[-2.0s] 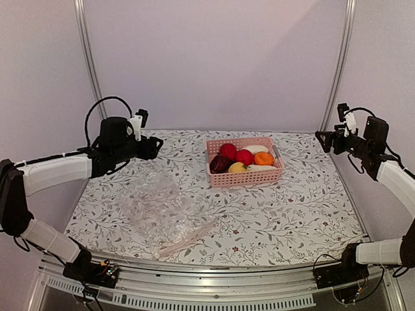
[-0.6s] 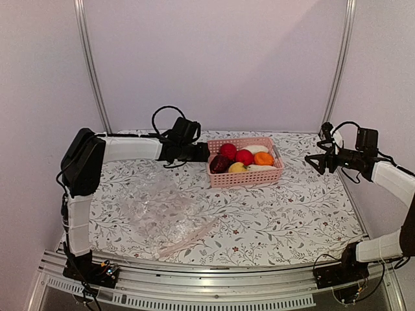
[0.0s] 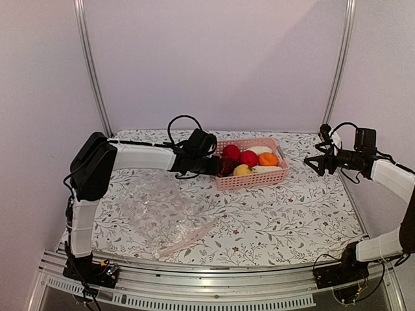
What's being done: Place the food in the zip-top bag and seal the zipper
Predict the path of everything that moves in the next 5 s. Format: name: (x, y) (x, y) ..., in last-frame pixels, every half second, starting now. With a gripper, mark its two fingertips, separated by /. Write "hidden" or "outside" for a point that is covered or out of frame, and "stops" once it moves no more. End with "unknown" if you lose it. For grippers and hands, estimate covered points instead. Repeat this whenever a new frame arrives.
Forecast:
pink perforated basket: (250, 164) (268, 177) stops
clear zip-top bag: (165, 214) (165, 214) (165, 214) (165, 214) (165, 214) (165, 214) (165, 214) (164, 207) (163, 192) (162, 178) (161, 178)
red apple: (231, 154) (251, 166) (251, 167) (251, 167) (251, 167) (251, 167) (251, 167) (251, 167) hidden hidden hidden
dark purple-red fruit: (225, 167) (242, 181) (243, 181) (243, 181) hidden hidden hidden hidden hidden (243, 181) (243, 181)
bright red round fruit: (248, 159) (268, 174) (268, 174) hidden hidden hidden (268, 174) stops
orange: (268, 161) (289, 178) (289, 178) hidden hidden hidden hidden hidden hidden (289, 178) (289, 178)
yellow lemon: (243, 172) (260, 186) (260, 187) hidden hidden hidden hidden hidden hidden (260, 187) (260, 187)
white vegetable: (259, 152) (279, 167) (279, 167) (279, 167) hidden hidden (279, 167) (279, 167) hidden hidden hidden
white vegetable: (267, 170) (285, 188) (285, 188) (285, 188) hidden hidden hidden hidden hidden (285, 188) (285, 188)
robot's left gripper: (212, 167)/(220, 168) (227, 180)/(239, 181) (207, 167)/(222, 173) (174, 209)/(184, 215) (151, 208)/(160, 207) (152, 213)/(160, 211) (156, 215)/(163, 213) (152, 212)/(161, 210) (122, 135)/(135, 133) (149, 160)/(161, 165) (159, 161)/(168, 166)
robot's right gripper: (305, 160)/(316, 147) (305, 160)/(316, 146) (305, 161)/(316, 147) (262, 184)/(263, 173) (218, 221)/(215, 214) (203, 230)/(201, 223) (202, 237)/(199, 230) (194, 223)/(194, 223) (185, 172)/(185, 171) (186, 164)/(186, 164) (185, 160)/(185, 159)

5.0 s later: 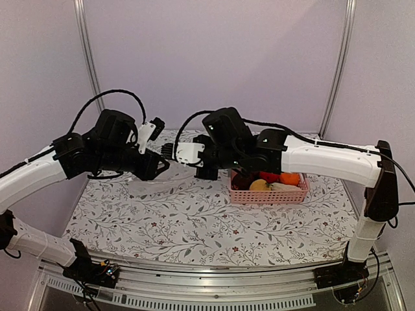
clear zip-top bag: (161, 178) (161, 176) (160, 178) (161, 181) (162, 178) (163, 179) (165, 175) (168, 165) (173, 154) (176, 151) (180, 149)
robot's left gripper: (159, 161)/(168, 166) (165, 159)/(165, 159) (167, 156)/(168, 157) (167, 159)/(168, 160) (167, 156)/(176, 162) (170, 159)/(175, 164) (170, 147)/(170, 147) (168, 152)/(168, 152) (171, 131)/(171, 131) (172, 137)/(172, 137) (174, 137)/(174, 137)
robot's right gripper: (185, 160)/(185, 160) (184, 168)/(185, 156) (185, 176)/(185, 160) (183, 176)/(182, 174) (181, 187)/(181, 187) (183, 186)/(183, 186) (195, 201)/(195, 201) (204, 190)/(201, 178) (246, 146)/(249, 132) (249, 156)/(261, 142) (247, 161)/(259, 150)

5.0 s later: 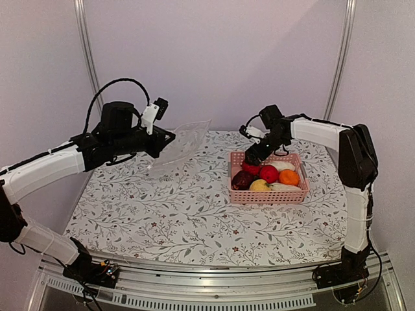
red apple: (251, 167) (251, 167) (251, 167) (251, 167) (250, 167) (251, 149) (234, 134) (203, 138) (189, 139) (169, 166) (166, 171)
robot's right gripper: (247, 162)/(259, 151) (245, 161)/(258, 151) (250, 152)/(262, 142) (248, 163)/(259, 154) (246, 169)/(258, 161) (247, 165)/(256, 158) (236, 131)/(243, 119) (199, 144)/(202, 128) (190, 147)/(192, 130) (189, 160)/(192, 134) (193, 150)/(197, 123)

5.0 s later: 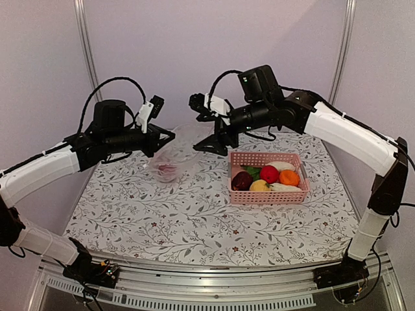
dark purple-red fruit: (242, 181) (242, 181) (242, 181) (242, 181) (242, 181) (240, 181) (239, 181) (240, 180) (239, 181) (240, 179) (237, 153)
robot's right gripper: (195, 149)/(198, 121) (229, 148)/(235, 127) (250, 166)/(256, 151) (246, 182)/(253, 169) (242, 185)/(249, 173) (241, 186)/(247, 177) (245, 174)/(250, 167) (245, 176)/(253, 163) (237, 188)/(246, 175) (235, 186)/(243, 173) (237, 161)/(245, 146)

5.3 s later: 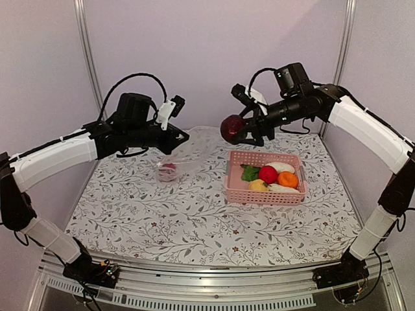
clear zip-top bag: (187, 154) (198, 158) (202, 162) (202, 161) (198, 158) (193, 157) (192, 156) stops
red apple: (167, 172) (186, 184) (199, 193) (199, 195) (198, 193) (197, 192) (194, 191) (191, 189) stops
dark purple-red fruit: (233, 129) (221, 114) (211, 119) (208, 130) (206, 159) (205, 175) (204, 174) (202, 172) stops
robot's left gripper: (188, 138)/(188, 138) (198, 127)/(198, 127) (196, 123)/(196, 123) (192, 125)/(192, 125) (190, 126)/(190, 126) (181, 123)/(181, 123) (181, 122)/(181, 122) (185, 121)/(185, 121) stops
robot's right gripper: (233, 140)/(237, 122) (220, 124)/(223, 104) (207, 129)/(214, 109) (204, 135)/(214, 113) (206, 127)/(218, 104) (251, 113)/(265, 95) (273, 151)/(283, 140) (271, 171)/(282, 160) (268, 176)/(278, 166) (266, 177)/(274, 169) (267, 173)/(273, 167)

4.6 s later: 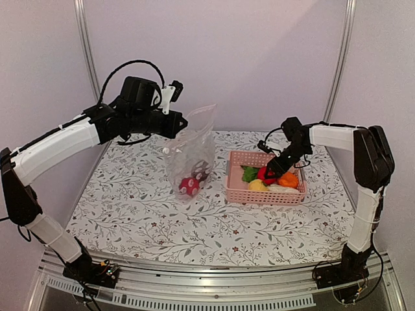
clear zip-top bag: (191, 154) (191, 154) (192, 154) (194, 155) (194, 155) (195, 155) (194, 155) (195, 156) stops
red apple: (189, 187) (189, 187) (189, 187) (189, 187) (189, 187) (189, 187) (188, 187) (188, 187) (190, 190) (195, 196) (195, 194)
dark purple-red fruit: (201, 171) (201, 171) (202, 171) (202, 171) (202, 171) (204, 172) (203, 174) (203, 175) (205, 179) (209, 184) (208, 180)
bright red round fruit: (267, 176) (265, 165) (251, 119) (219, 96) (207, 114) (204, 131) (207, 152) (209, 161) (212, 164) stops
robot's left gripper: (186, 124)/(186, 124) (186, 124)/(186, 124) (188, 123)/(188, 123) (191, 123)/(191, 123) (191, 122)/(191, 122) (190, 122)/(190, 122) (191, 121)/(191, 121) (193, 122)/(193, 122) (194, 122)/(194, 122) (192, 121)/(192, 121) (190, 121)/(190, 121)
robot's right gripper: (266, 176)/(273, 170) (266, 166)/(272, 160) (256, 119)/(260, 110) (226, 102)/(227, 89) (212, 120)/(214, 108) (214, 133)/(219, 117) (213, 138)/(215, 118) (204, 145)/(203, 134) (200, 132)/(200, 132) (204, 137)/(203, 124) (256, 140)/(258, 129)

